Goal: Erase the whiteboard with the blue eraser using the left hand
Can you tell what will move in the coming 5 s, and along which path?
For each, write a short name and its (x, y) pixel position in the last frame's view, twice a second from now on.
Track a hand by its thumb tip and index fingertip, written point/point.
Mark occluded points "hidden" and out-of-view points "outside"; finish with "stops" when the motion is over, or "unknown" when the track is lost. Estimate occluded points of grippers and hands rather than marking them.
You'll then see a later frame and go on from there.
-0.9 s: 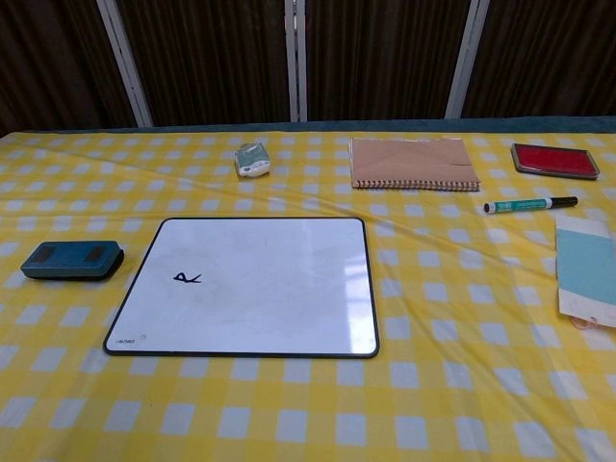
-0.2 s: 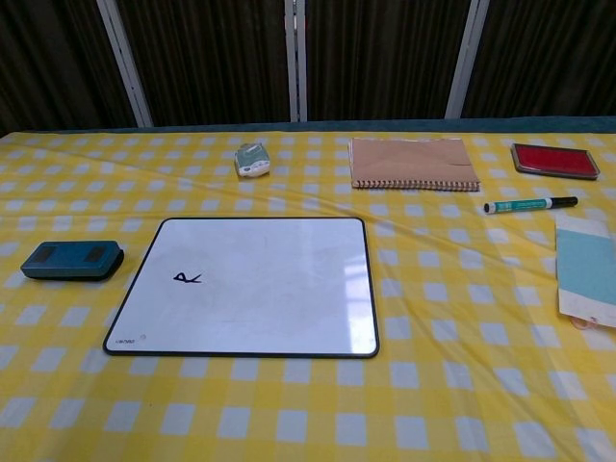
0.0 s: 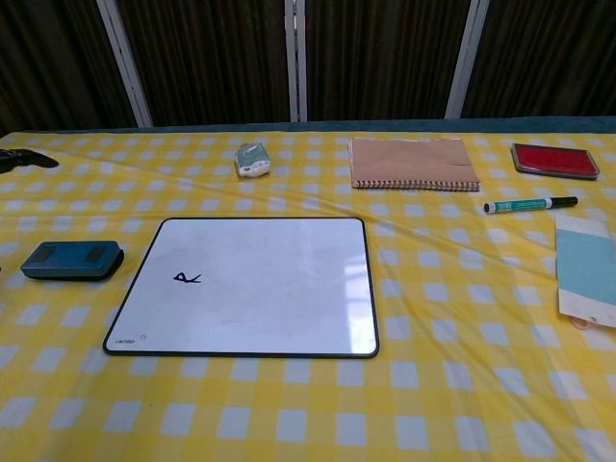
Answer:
blue eraser: (72, 261) (72, 261) (72, 261) (118, 248) (188, 247) (218, 275) (218, 279) (189, 264) (216, 286) (165, 241) (83, 231)
left robot hand: (0, 269)/(57, 165) (44, 274)/(88, 202) (72, 281)/(105, 237) (119, 269)/(143, 226) (190, 267)/(211, 228) (224, 295)/(244, 255) (224, 300)/(246, 259) (195, 284)/(214, 246) (223, 308)/(244, 266) (173, 260)/(192, 222) (92, 250)/(111, 211)

